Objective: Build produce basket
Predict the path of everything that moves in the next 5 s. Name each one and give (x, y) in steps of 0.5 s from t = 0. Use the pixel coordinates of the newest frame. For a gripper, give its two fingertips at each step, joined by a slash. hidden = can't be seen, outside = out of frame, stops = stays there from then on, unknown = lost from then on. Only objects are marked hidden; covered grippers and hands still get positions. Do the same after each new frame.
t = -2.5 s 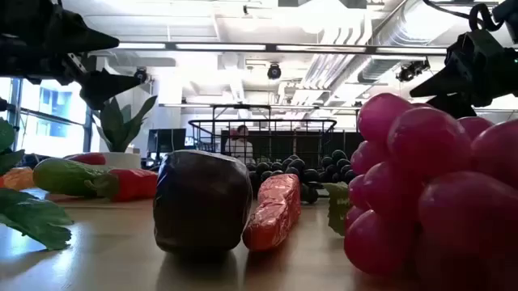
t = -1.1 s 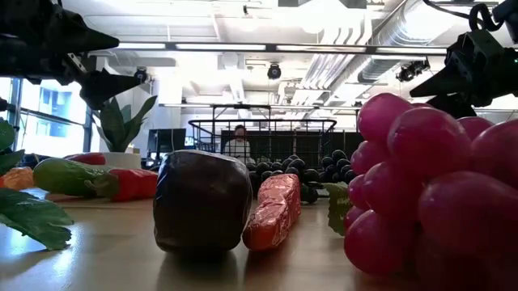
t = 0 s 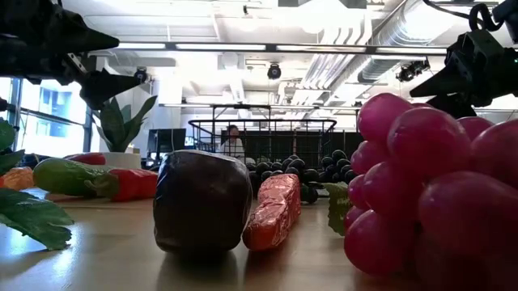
robot's left gripper: (140, 82)/(120, 46) (140, 82)/(120, 46) (140, 82)/(120, 46) (140, 81)/(120, 45) (142, 59)/(119, 19) (141, 58)/(119, 9) (141, 58)/(119, 9) (141, 58)/(119, 8) (141, 43)/outside (138, 35)/outside (146, 32)/outside
robot's right gripper: (409, 97)/(408, 115) (409, 97)/(408, 115) (406, 90)/(406, 110) (400, 62)/(400, 91) (402, 14)/(397, 46) (390, 21)/(399, 44) outside/(389, 16) outside/(387, 21) outside/(371, 35) (351, 50)/(376, 73) (356, 93)/(383, 105)

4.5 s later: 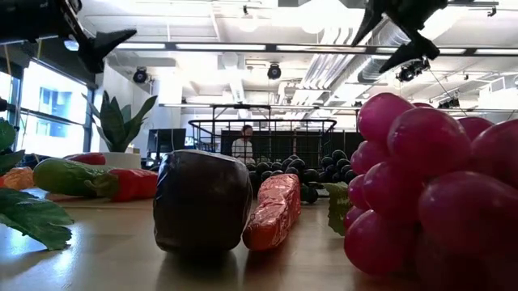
red apple: hidden hidden hidden hidden hidden hidden hidden hidden hidden (318, 82) (299, 125)
robot's left gripper: (138, 35)/outside (146, 32)/outside (146, 48)/(147, 12) (142, 66)/(146, 35) stops
robot's right gripper: (351, 50)/(376, 73) (356, 93)/(383, 105) (359, 130)/(389, 135) (363, 153)/(395, 154) (367, 171)/(399, 167) (371, 179)/(397, 175) (376, 170)/(396, 168) (363, 118)/(383, 122) (335, 59)/(351, 65) (299, 81)/(315, 87) (286, 124)/(302, 127)

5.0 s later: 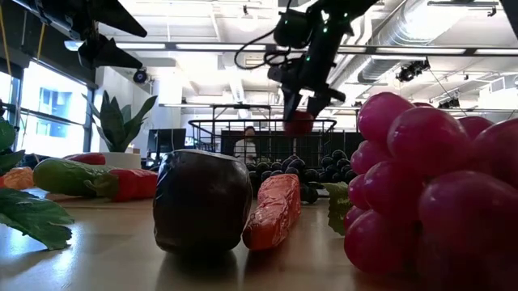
red apple: (299, 125) (295, 131) (287, 130) (286, 139) (282, 141) (293, 168) (286, 167) stops
robot's left gripper: (143, 66)/(147, 38) (143, 67)/(147, 38) (143, 66)/(147, 38) (143, 67)/(147, 38) (143, 67)/(147, 38) (143, 67)/(147, 38) (144, 63)/(146, 29) (122, 73)/(131, 48) (87, 104)/(107, 93) (75, 127)/(100, 126) (74, 144)/(100, 151)
robot's right gripper: (286, 124)/(302, 127) (285, 129)/(300, 133) (276, 128)/(291, 133) (275, 140)/(290, 145) (270, 138)/(290, 144) (269, 137)/(294, 145) (262, 105)/(286, 120) (254, 79)/(278, 100) (255, 79)/(279, 99) (260, 81)/(283, 101) (260, 81)/(283, 101)

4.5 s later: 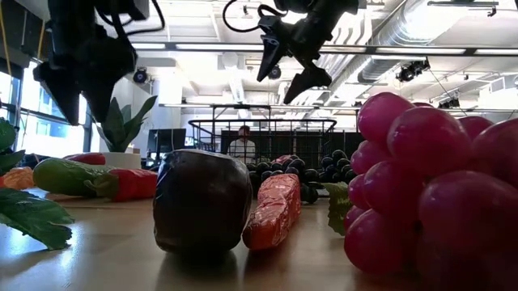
red bell pepper: (85, 168) (85, 168) (85, 168) (85, 168) (102, 147) (144, 93) (188, 44) (212, 64) (228, 87) (232, 106) hidden
robot's left gripper: (75, 127)/(100, 126) (74, 144)/(100, 151) (66, 168)/(93, 178) (57, 175)/(74, 183) (66, 169)/(75, 173) (129, 117)/(138, 105) (189, 63)/(195, 46) (212, 77)/(220, 66) (225, 98)/(234, 92) (227, 117)/(237, 112) (223, 132)/(236, 126)
robot's right gripper: (260, 81)/(283, 101) (260, 81)/(283, 101) (261, 81)/(284, 102) (260, 80)/(283, 101) (260, 73)/(284, 96) (277, 48)/(302, 70) (279, 49)/(304, 70) (281, 53)/(307, 70) stops

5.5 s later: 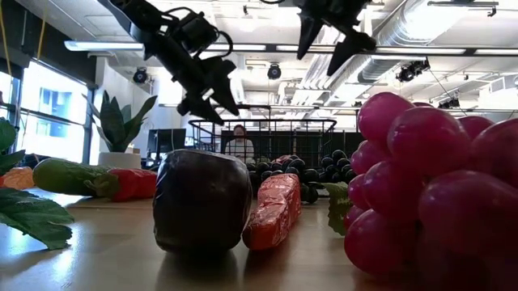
green pear: hidden hidden hidden hidden hidden hidden hidden hidden hidden (398, 93) (370, 97)
robot's left gripper: (224, 122)/(238, 113) (229, 97)/(240, 80) (230, 83)/(240, 65) (230, 84)/(240, 65) (230, 84)/(239, 65) (230, 84)/(239, 65) (230, 84)/(239, 65) (230, 84)/(239, 65) (230, 84)/(239, 66) (229, 84)/(239, 66) (219, 89)/(232, 75)
robot's right gripper: (299, 59)/(326, 74) (328, 54)/(354, 67) (377, 57)/(405, 59) (408, 74)/(442, 73) (448, 115)/(492, 111) (455, 150)/(504, 144) (442, 168)/(491, 165) (449, 182)/(497, 180) (432, 166)/(464, 166) (385, 102)/(410, 105) (325, 57)/(343, 68)

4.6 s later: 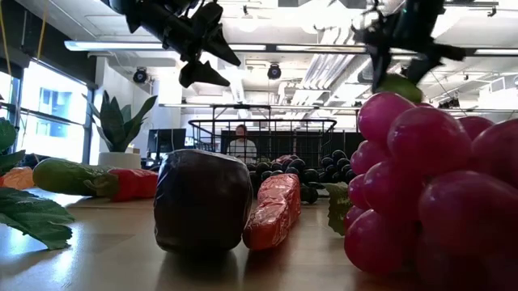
green pear: (398, 93) (363, 98) (328, 103) (292, 108) (302, 116) (307, 135) (308, 159) (307, 163) stops
robot's left gripper: (229, 84)/(239, 66) (215, 89)/(228, 76) (200, 79)/(214, 69) (200, 79)/(213, 69) (198, 80)/(212, 71) (198, 81)/(211, 71) (197, 82)/(210, 72) (193, 84)/(207, 75) (166, 88)/(174, 71) (123, 62)/(115, 26) (35, 26)/outside
robot's right gripper: (374, 91)/(398, 95) (315, 50)/(332, 62) (284, 69)/(302, 80) (276, 102)/(296, 113) (289, 113)/(310, 122) (287, 113)/(312, 124) (284, 109)/(312, 122) (297, 97)/(324, 104) (297, 76)/(326, 87) (293, 71)/(323, 84) (291, 65)/(321, 80)

